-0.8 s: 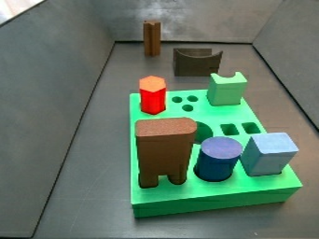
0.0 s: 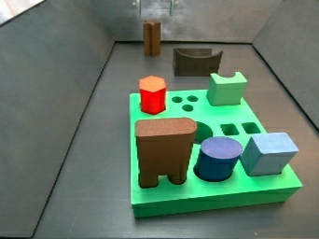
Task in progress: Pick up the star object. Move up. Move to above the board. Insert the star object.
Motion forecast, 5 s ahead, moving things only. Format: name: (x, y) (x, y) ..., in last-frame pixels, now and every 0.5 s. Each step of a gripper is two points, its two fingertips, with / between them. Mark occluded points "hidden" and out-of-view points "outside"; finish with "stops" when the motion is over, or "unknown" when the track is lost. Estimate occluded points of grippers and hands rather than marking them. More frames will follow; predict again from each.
brown star peg: (152, 38) (152, 38) (154, 37) (153, 36) (152, 31) (154, 21) (158, 9) (163, 1) hidden hidden hidden
gripper: (171, 16)/(143, 17) (169, 30)/(143, 31) (161, 35)/(150, 35) (161, 31)/(149, 32) (160, 33)/(148, 34) (160, 17)/(148, 17) outside/(154, 1) outside outside outside outside

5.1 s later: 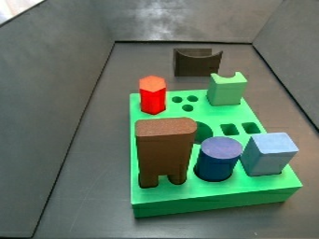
brown star peg: hidden hidden hidden (147, 16) (146, 49) (144, 74) (150, 100) (156, 110) (155, 110) (151, 115) (144, 120)
green shape board: (207, 151) (207, 151) (207, 151) (207, 151) (207, 151) (207, 151) (207, 151) (207, 151) (207, 152) (203, 156) (196, 156)
brown two-legged block: (164, 151) (164, 151) (164, 151) (164, 151) (164, 151) (164, 151) (164, 151) (164, 151) (164, 152) (159, 156) (149, 155)
dark blue cylinder: (218, 159) (218, 159) (218, 159) (218, 159) (218, 159) (218, 159) (218, 159) (218, 159) (217, 160) (214, 164) (206, 164)
light blue rectangular block: (268, 154) (268, 154) (268, 154) (268, 154) (268, 154) (268, 154) (268, 154) (268, 154) (268, 155) (266, 158) (259, 159)
gripper: outside outside outside outside (169, 51)/(139, 46) (165, 73)/(138, 69) (170, 106)/(145, 101) (174, 110)/(150, 105) (171, 111)/(147, 107) (168, 115)/(143, 112) (160, 118)/(136, 116)

